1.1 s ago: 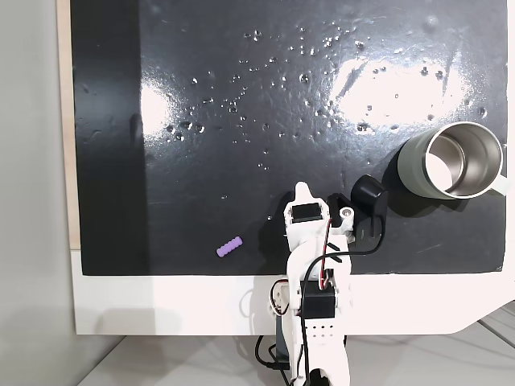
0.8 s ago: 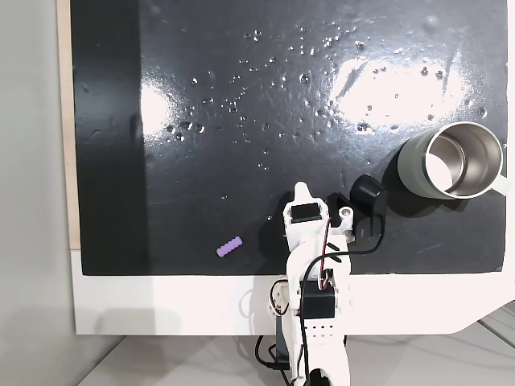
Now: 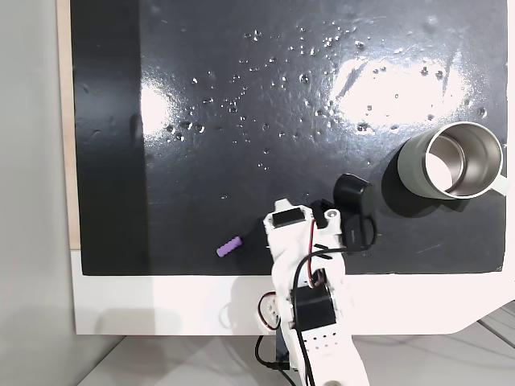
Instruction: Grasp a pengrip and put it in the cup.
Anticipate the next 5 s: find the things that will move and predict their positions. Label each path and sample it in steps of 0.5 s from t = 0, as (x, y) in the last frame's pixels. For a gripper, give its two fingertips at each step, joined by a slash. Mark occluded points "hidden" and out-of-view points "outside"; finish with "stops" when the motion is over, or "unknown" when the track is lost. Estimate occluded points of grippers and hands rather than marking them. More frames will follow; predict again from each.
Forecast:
purple pen grip: (229, 247) (229, 247) hidden hidden hidden hidden hidden hidden hidden (419, 216) (468, 192)
gripper: (287, 204)/(287, 204) (249, 221)/(248, 210) (238, 237)/(233, 219) (232, 250)/(222, 226) (235, 256)/(222, 234) (234, 248)/(229, 239) (237, 247)/(237, 246) (257, 214)/(256, 213) (339, 187)/(339, 186) (411, 214)/(411, 213) (480, 196)/(480, 195)

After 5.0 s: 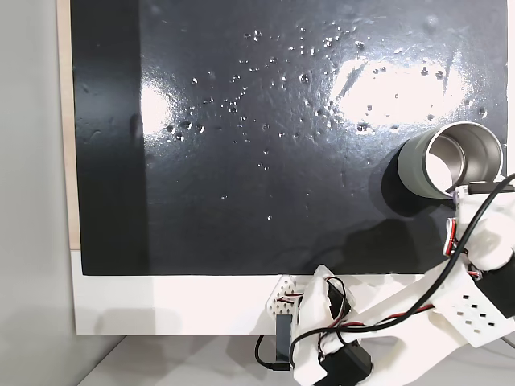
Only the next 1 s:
purple pen grip: (468, 192) hidden (444, 176)
gripper: (480, 196)/(480, 195) outside outside

